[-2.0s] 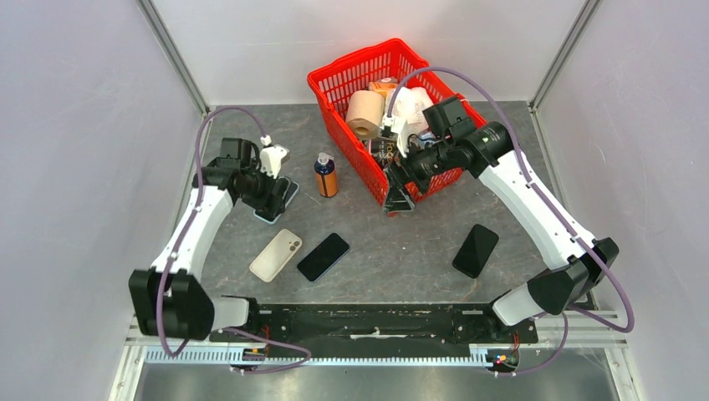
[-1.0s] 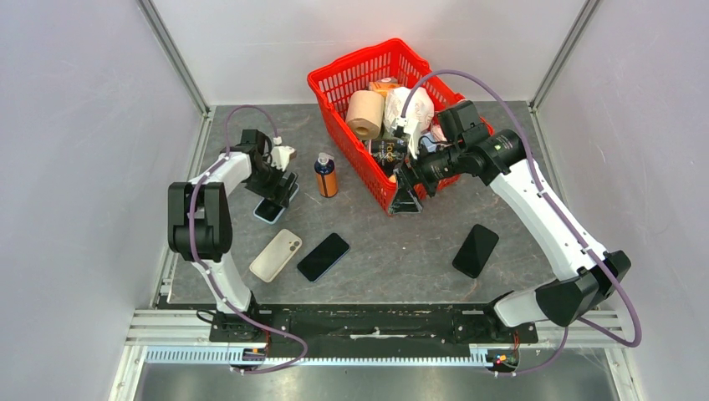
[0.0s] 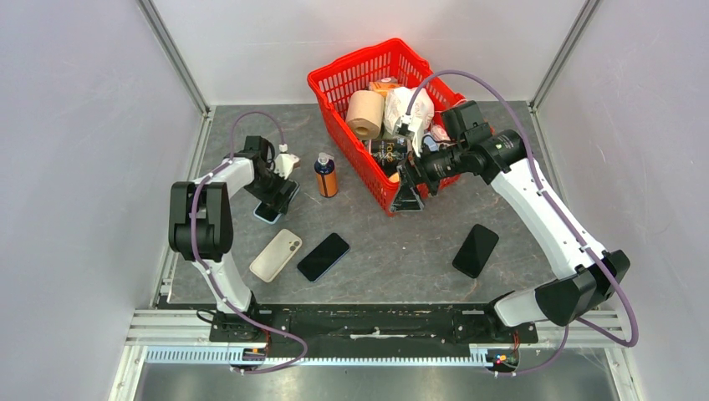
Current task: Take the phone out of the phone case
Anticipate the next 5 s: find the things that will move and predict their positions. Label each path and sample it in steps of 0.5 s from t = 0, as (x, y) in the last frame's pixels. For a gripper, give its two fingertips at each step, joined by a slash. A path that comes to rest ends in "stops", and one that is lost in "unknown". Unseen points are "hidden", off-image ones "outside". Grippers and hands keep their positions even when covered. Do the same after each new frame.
black smartphone: (277, 200) (279, 201) (277, 200) (274, 198) (306, 189) (315, 196) (323, 193) (341, 195) (363, 207) (371, 204) (369, 203)
light blue phone case: (277, 200) (279, 201) (277, 200) (274, 198) (306, 189) (315, 196) (323, 193) (341, 195) (363, 207) (371, 204) (369, 203)
robot's left gripper: (266, 199)/(285, 212) (270, 200)/(285, 211) (267, 202)/(282, 215) (261, 191)/(278, 209) (289, 183)/(304, 208) (298, 184)/(312, 209) (301, 177)/(316, 202) (305, 179)/(320, 207) (324, 173)/(334, 199) (338, 193)/(341, 215) (351, 205)/(352, 218)
robot's right gripper: (390, 207)/(400, 187) (391, 206)/(401, 186) (391, 205)/(402, 185) (381, 197)/(391, 176) (338, 182)/(347, 165) (324, 181)/(332, 171) (324, 180)/(324, 180) (346, 189)/(346, 188) (374, 201)/(374, 200) (381, 198)/(381, 197) (375, 196)/(375, 195)

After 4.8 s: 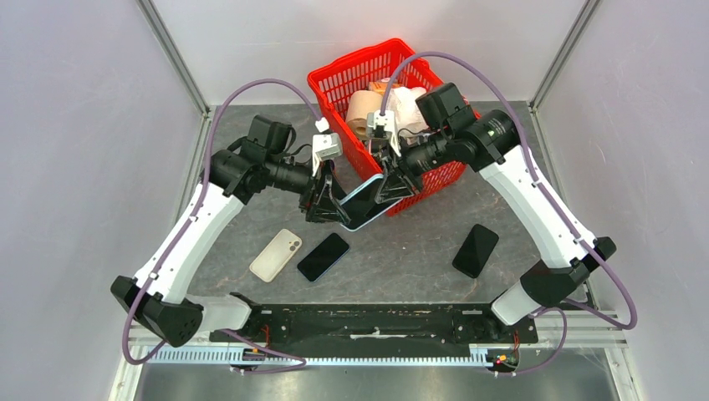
black smartphone: (369, 203) (370, 203) (368, 205) (367, 207) (365, 210) (356, 205) (362, 214) (346, 190) (351, 191) (354, 193) (354, 198)
light blue phone case: (369, 203) (370, 203) (368, 205) (367, 207) (365, 210) (356, 205) (362, 213) (346, 190) (351, 191) (354, 193) (354, 198)
robot's left gripper: (348, 199)/(350, 219) (356, 219)/(356, 222) (355, 222)/(355, 224) (354, 223)/(354, 225) (351, 224)/(351, 227) (339, 216)/(339, 218) (344, 222)/(344, 224) (330, 206)/(331, 208) (341, 212)/(341, 214) stops
robot's right gripper: (376, 196)/(376, 195) (375, 195)/(375, 194) (373, 188)/(374, 174) (370, 183)/(371, 179) (370, 185)/(370, 185) (363, 183)/(363, 183) (363, 175)/(366, 173) (392, 177)/(396, 164) (385, 189)/(387, 175) (378, 191)/(379, 186) (378, 196)/(378, 196)

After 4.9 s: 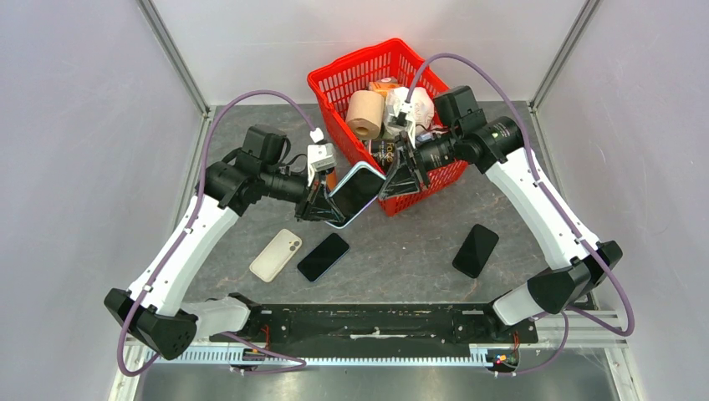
black smartphone: (354, 195) (351, 219) (350, 233) (350, 255) (352, 243) (351, 213) (351, 197) (351, 199) (352, 217) (355, 236) (355, 237)
light blue phone case: (354, 195) (351, 219) (350, 231) (351, 253) (352, 241) (351, 213) (351, 197) (351, 199) (352, 217) (356, 234) (357, 232)
robot's left gripper: (344, 215)/(344, 217) (335, 239)/(334, 242) (334, 244)/(333, 247) (333, 251)/(332, 254) (337, 260)/(336, 263) (333, 225)/(333, 228) (339, 214)/(340, 216) (340, 216)/(341, 218) (341, 237)/(340, 240) (343, 252)/(341, 255) (342, 256)/(341, 259)
robot's right gripper: (378, 194)/(378, 194) (377, 229)/(377, 229) (381, 241)/(381, 241) (378, 238)/(378, 238) (366, 217)/(366, 215) (391, 206)/(391, 189) (377, 200)/(376, 187) (373, 191)/(373, 190) (378, 216)/(377, 216) (382, 237)/(382, 236) (383, 235)/(383, 235)

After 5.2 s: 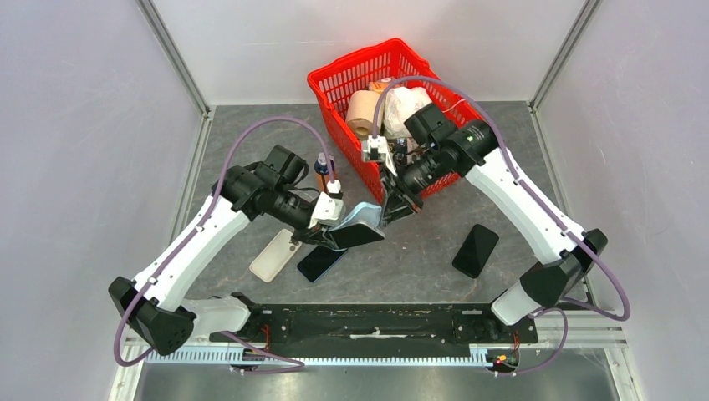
black smartphone: (354, 235) (355, 220) (355, 210) (354, 208) (354, 207) (354, 206) (353, 208) (353, 222) (355, 231) stops
light blue phone case: (356, 227) (354, 213) (354, 207) (354, 206) (354, 206) (353, 205) (352, 206) (352, 220) (354, 229) stops
robot's left gripper: (340, 245)/(339, 248) (337, 226)/(337, 229) (339, 224)/(339, 227) (340, 223)/(340, 226) (340, 223)/(340, 226) (341, 222)/(341, 225) (343, 224)/(343, 226) (344, 202)/(348, 212) (352, 183)/(357, 193) (356, 189)/(361, 197) (358, 189)/(362, 198)
robot's right gripper: (379, 220)/(379, 220) (377, 205)/(379, 194) (395, 209)/(393, 191) (387, 209)/(384, 193) (384, 207)/(381, 193) (379, 206)/(377, 192) (367, 202)/(367, 202) (371, 214)/(371, 214) (372, 223)/(372, 223) stops

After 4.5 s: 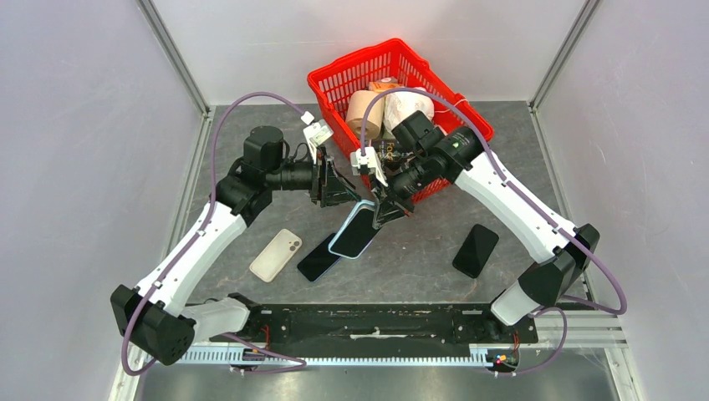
black smartphone: (357, 231) (357, 231) (357, 231) (359, 230) (364, 214) (374, 205) (395, 219) (410, 243) (414, 254) (414, 261) (410, 259)
light blue phone case: (356, 230) (356, 230) (356, 230) (358, 228) (354, 237) (354, 253) (370, 261) stops
robot's left gripper: (356, 189)/(361, 197) (358, 189)/(362, 198) (358, 194)/(364, 203) (366, 204)/(366, 204) (364, 200)/(364, 200) (358, 229)/(358, 229) (378, 237)/(378, 237) (379, 233)/(383, 233) (366, 226)/(382, 232) (362, 219)/(376, 231) (360, 219)/(374, 233)
robot's right gripper: (373, 223)/(373, 223) (373, 223)/(373, 223) (372, 222)/(372, 222) (374, 219)/(374, 219) (376, 216)/(376, 216) (397, 198)/(397, 198) (417, 212)/(417, 212) (428, 241)/(428, 241) (431, 250)/(431, 250) (428, 254)/(428, 254) (423, 253)/(423, 253)

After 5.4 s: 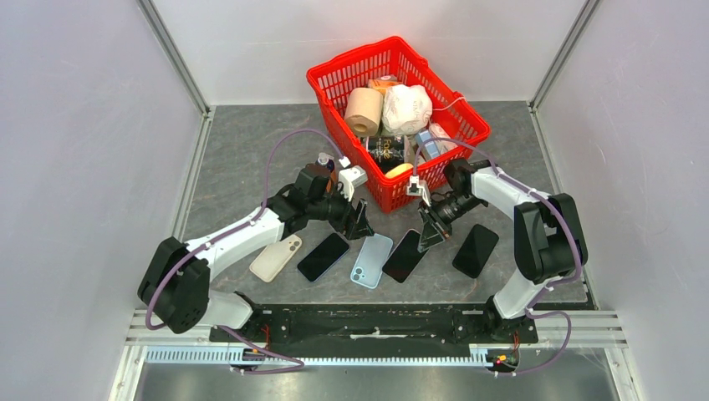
black smartphone: (405, 256) (407, 256) (408, 257) (420, 271) (421, 270) (421, 271) (421, 271) (421, 271) (419, 271) (410, 268) (398, 266)
robot's left gripper: (359, 218)/(373, 232) (359, 217)/(373, 232) (358, 218)/(372, 232) (358, 219)/(372, 232) (358, 219)/(372, 232) (358, 218)/(372, 232) (355, 214)/(369, 230) (346, 203)/(360, 222) (333, 198)/(349, 217) (328, 194)/(345, 214) (321, 192)/(339, 212)
robot's right gripper: (420, 249)/(420, 247) (423, 249)/(423, 249) (424, 250)/(424, 249) (435, 265)/(436, 263) (434, 261)/(438, 257) (436, 257)/(446, 249) (454, 255)/(469, 238) (453, 271)/(460, 247) (444, 274)/(447, 247) (427, 266)/(427, 239) (410, 259)/(411, 231)

